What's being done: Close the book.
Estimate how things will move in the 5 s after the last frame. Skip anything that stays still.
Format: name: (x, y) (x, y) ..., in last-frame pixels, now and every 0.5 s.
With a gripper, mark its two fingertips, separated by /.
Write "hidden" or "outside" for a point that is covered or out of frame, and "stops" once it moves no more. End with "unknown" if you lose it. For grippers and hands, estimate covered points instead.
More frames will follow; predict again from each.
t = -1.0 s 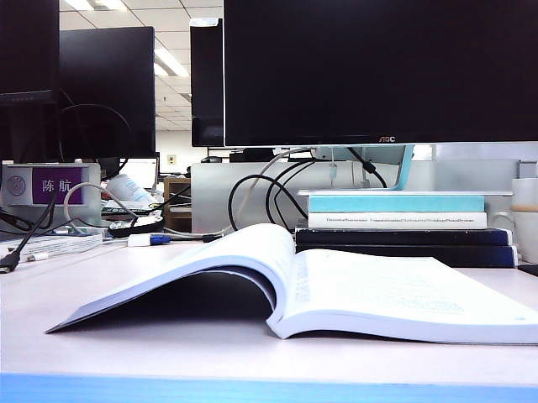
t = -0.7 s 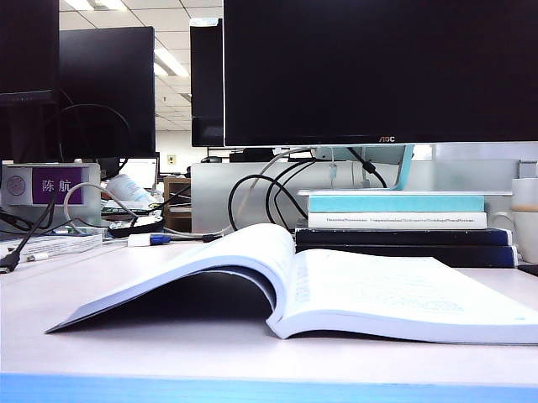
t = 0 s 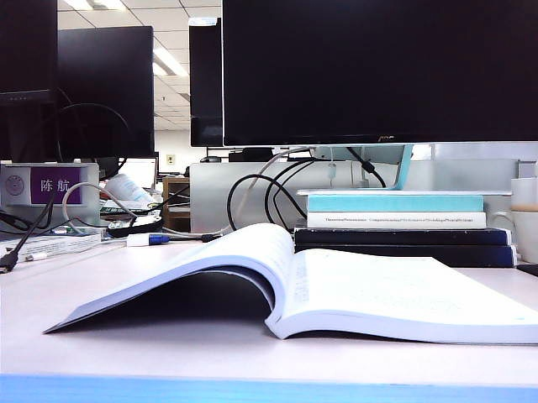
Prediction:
blue paperback book: (300, 289) (300, 289) (300, 289) (300, 289) (300, 289) (300, 289) (300, 289) (295, 287) (326, 260) (336, 308) (336, 308)
robot's left gripper: outside outside (20, 11)/(20, 11) (91, 51)/(91, 51) (128, 124)/(128, 124) (184, 218)/(184, 218) (226, 296)/(226, 296) (169, 279)/(169, 279) (246, 186)/(246, 186) (238, 122)/(238, 122) (112, 16)/(112, 16)
robot's right gripper: outside outside (521, 12)/(521, 12) (460, 17)/(460, 17) (451, 89)/(451, 89) (439, 118)/(439, 118) (409, 113)/(409, 113) (408, 116)/(408, 116) (414, 121)/(414, 121) (462, 144)/(462, 144) (495, 56)/(495, 56)

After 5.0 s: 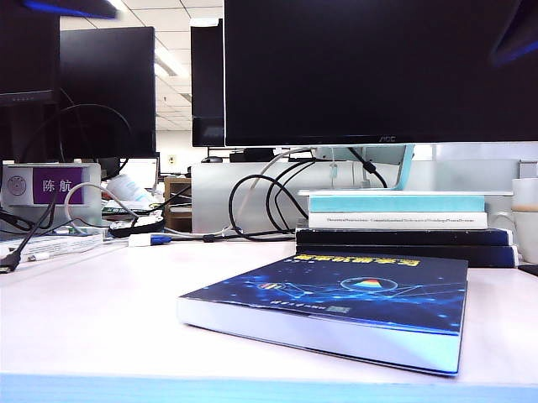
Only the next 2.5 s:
robot's left gripper: (111, 16)/(111, 16) (39, 54)/(39, 54) (10, 80)/(10, 80) outside outside outside
robot's right gripper: (496, 56)/(496, 56) outside outside outside outside outside

